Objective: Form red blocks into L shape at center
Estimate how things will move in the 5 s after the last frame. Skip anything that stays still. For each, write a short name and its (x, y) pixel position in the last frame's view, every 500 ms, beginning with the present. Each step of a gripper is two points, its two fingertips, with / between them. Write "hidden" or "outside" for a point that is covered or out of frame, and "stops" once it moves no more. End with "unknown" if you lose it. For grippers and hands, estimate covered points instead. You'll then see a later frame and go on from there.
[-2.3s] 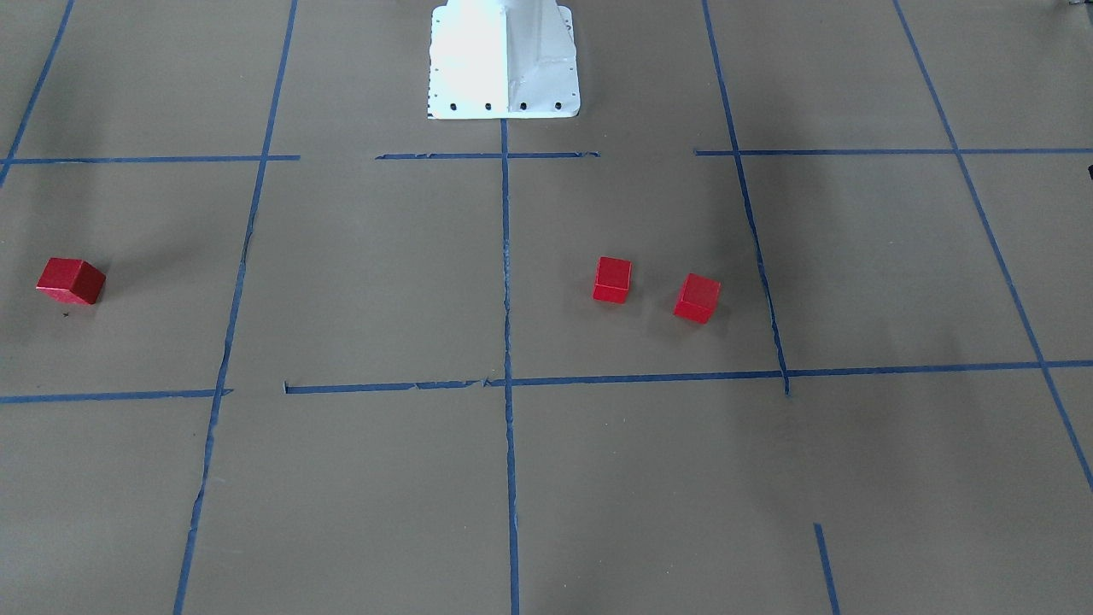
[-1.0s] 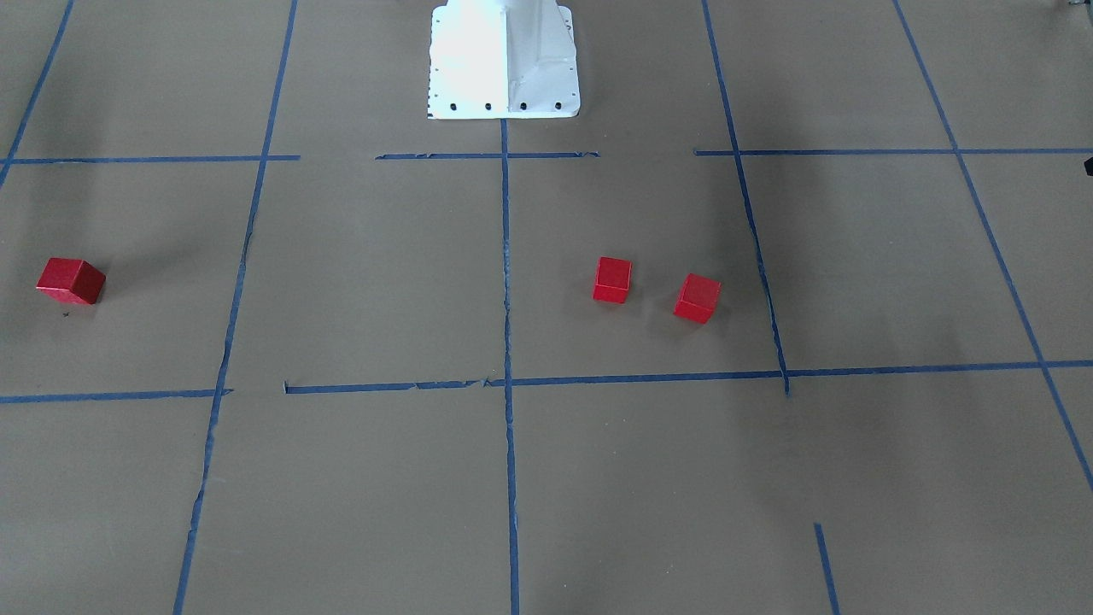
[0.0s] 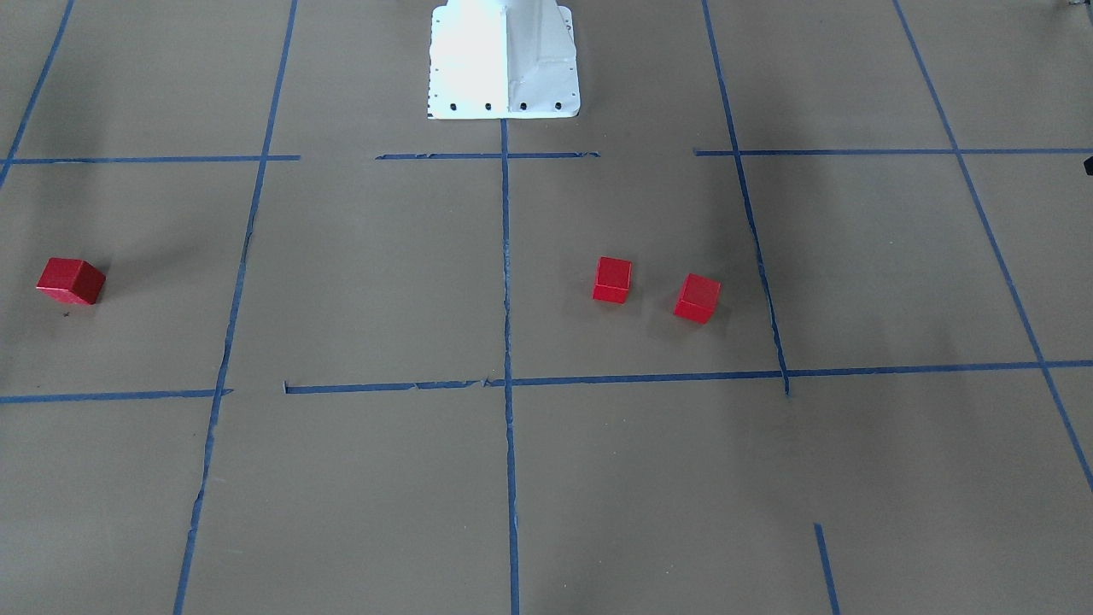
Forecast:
red block: (70, 282) (70, 282) (70, 282) (70, 282) (70, 282) (70, 282) (106, 273) (217, 255) (355, 235) (494, 215) (500, 227)
robot's right gripper: outside (13, 212)/outside (60, 262)/outside (84, 275)/(26, 270) (83, 278)/(25, 271) (94, 283)/(41, 277) (113, 277)/(78, 276) (255, 251)/(222, 257) (435, 214)/(402, 220) (511, 219)/(478, 222) (522, 238)/(489, 238)

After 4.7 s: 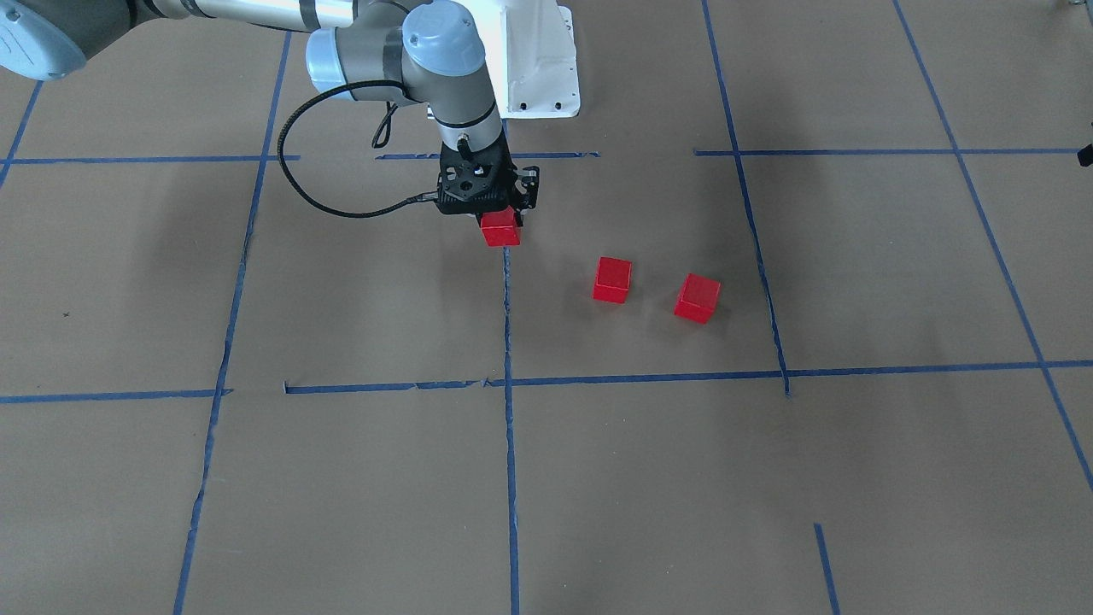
robot's left gripper: outside/(1082, 158) outside/(1081, 158) outside/(1080, 157) outside/(1080, 157) outside/(1079, 158) outside/(1045, 173) (958, 218)/(904, 203) (743, 252)/(684, 234) (649, 268)/(592, 258) (639, 283)/(583, 275) (628, 294)/(585, 289)
robot's right gripper: (517, 228)/(485, 230) (522, 239)/(489, 239) (519, 240)/(487, 239) (526, 238)/(489, 238) (533, 232)/(483, 232) (518, 201)/(456, 203) (415, 202)/(349, 205) (324, 217)/(255, 222) (313, 216)/(244, 222) stops

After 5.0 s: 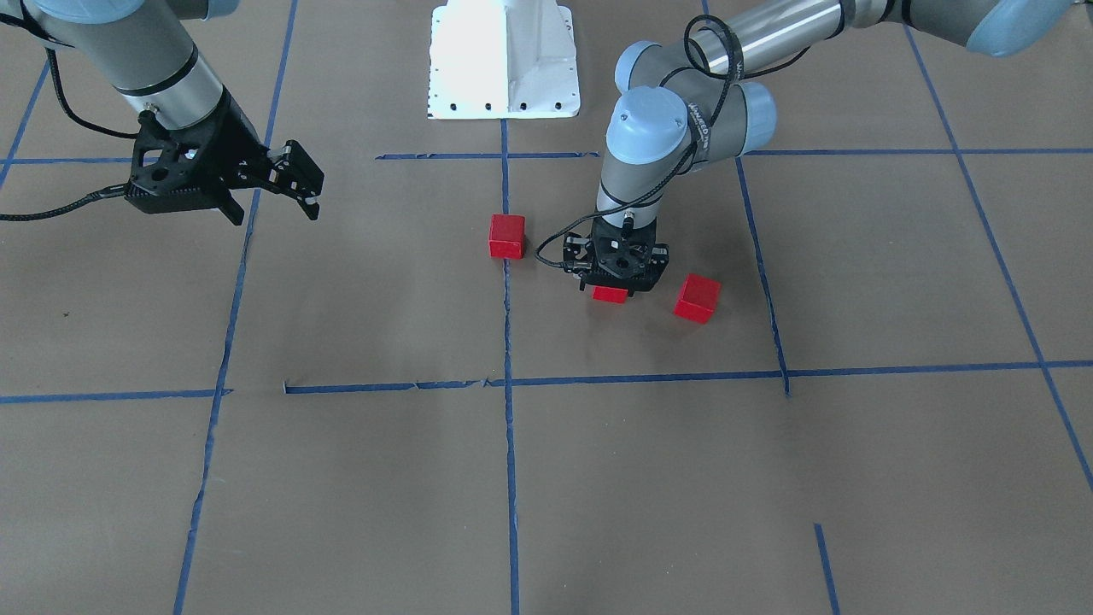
red block: (611, 280) (569, 278) (527, 276) (507, 272) stops
robot's left gripper: (628, 294)/(585, 289) (600, 295)/(565, 291) (543, 293)/(507, 293) (521, 284)/(486, 284) (521, 283)/(487, 283) (522, 282)/(488, 283) (528, 283)/(493, 283) (535, 275)/(476, 276) (551, 274)/(489, 274) (674, 301)/(612, 298) (741, 319)/(678, 308)
robot's right gripper: (314, 217)/(245, 221) (321, 215)/(252, 220) (312, 218)/(243, 223) (305, 221)/(236, 225) (305, 221)/(236, 225) (306, 218)/(237, 223) (306, 216)/(237, 221) (307, 216)/(238, 221) (304, 216)/(234, 221) (293, 210)/(224, 214) (293, 209)/(224, 214)

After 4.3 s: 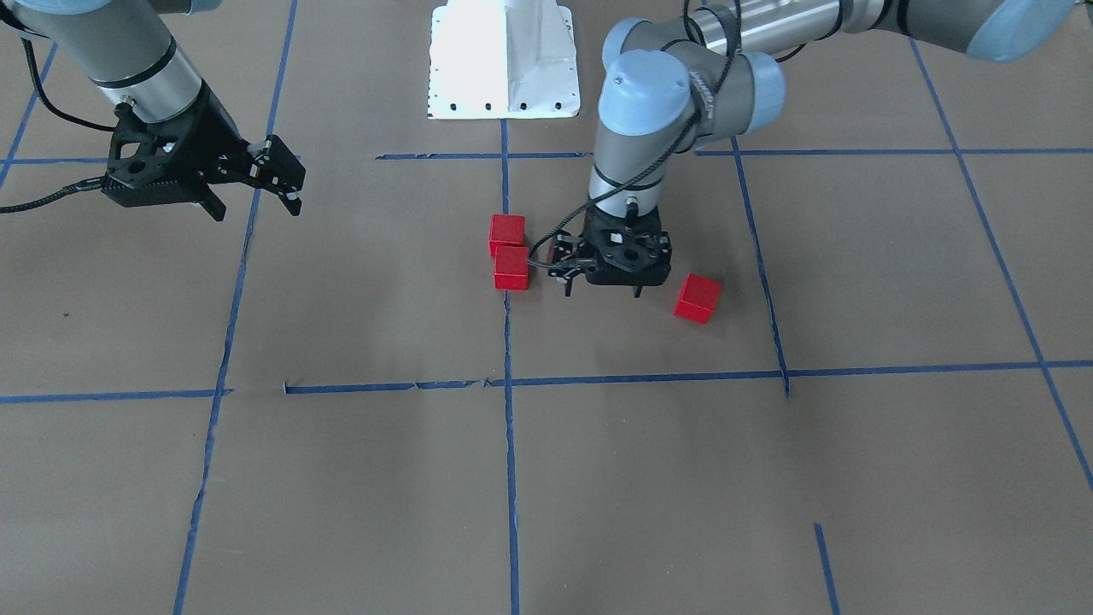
red block: (697, 297) (697, 297) (697, 297) (697, 297) (697, 297) (694, 297) (692, 297) (678, 294) (624, 267) (579, 248) (568, 261)
robot's left gripper: (634, 294)/(571, 294) (726, 312)/(663, 303) (740, 317)/(678, 307) (718, 303)/(659, 294) (725, 305)/(666, 294) (727, 308)/(671, 297) (716, 311)/(680, 305) (698, 302)/(664, 303) (621, 255)/(599, 276) (595, 236)/(585, 263) (583, 253)/(581, 281)
robot's right gripper: (296, 212)/(227, 217) (293, 209)/(224, 213) (295, 210)/(226, 215) (294, 210)/(225, 215) (293, 211)/(223, 216) (287, 211)/(218, 215) (279, 210)/(210, 214) (274, 208)/(204, 211) stops

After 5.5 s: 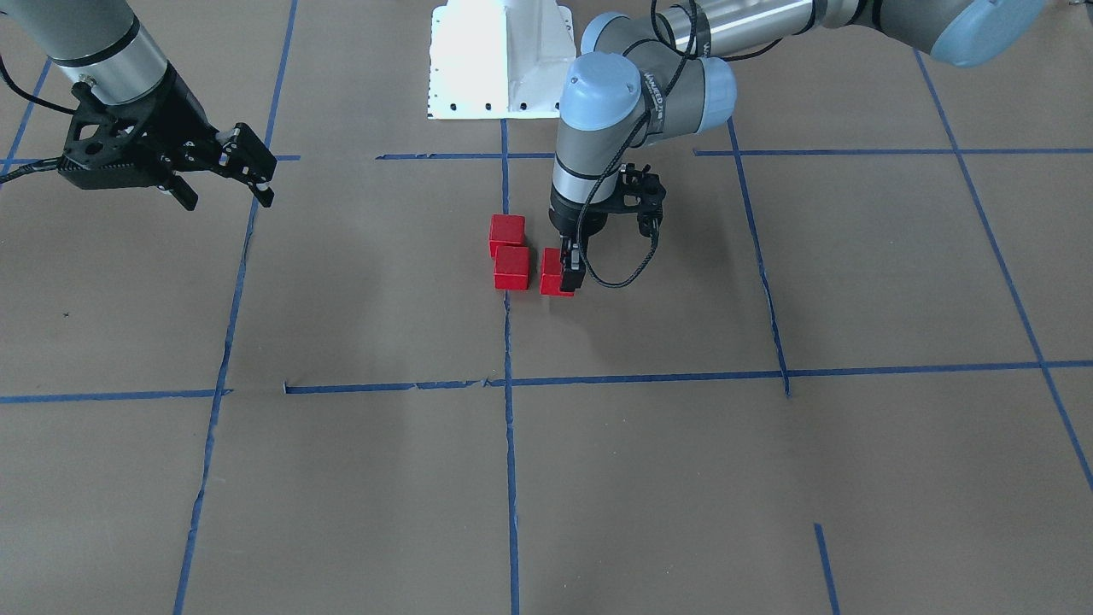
robot's left gripper: (569, 264)/(569, 292) (562, 264)/(562, 292) (557, 265)/(558, 293) (552, 258)/(552, 287) (552, 258)/(552, 286) (551, 247)/(551, 294) (547, 244)/(546, 294) (610, 244)/(595, 296) (779, 232)/(744, 271) (983, 222)/(928, 236) outside
robot's right gripper: (269, 203)/(199, 206) (269, 203)/(199, 206) (270, 201)/(200, 204) (271, 198)/(201, 202) (271, 199)/(201, 203) (271, 199)/(201, 202) (271, 199)/(201, 203) (239, 210)/(168, 211) (159, 239)/(84, 243) outside outside

